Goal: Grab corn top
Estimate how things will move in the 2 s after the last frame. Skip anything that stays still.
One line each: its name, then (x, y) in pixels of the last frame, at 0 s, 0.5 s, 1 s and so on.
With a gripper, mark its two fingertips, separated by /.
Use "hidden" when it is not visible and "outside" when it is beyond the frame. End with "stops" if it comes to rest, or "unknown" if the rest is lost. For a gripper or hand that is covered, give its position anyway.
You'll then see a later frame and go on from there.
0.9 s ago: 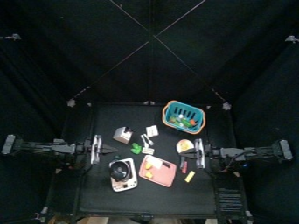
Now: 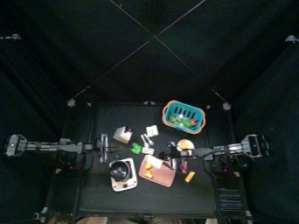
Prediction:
right gripper: (158, 155)/(158, 156) (151, 156)/(150, 164) (149, 159)/(148, 170) (149, 162)/(148, 172) (149, 164)/(149, 171)

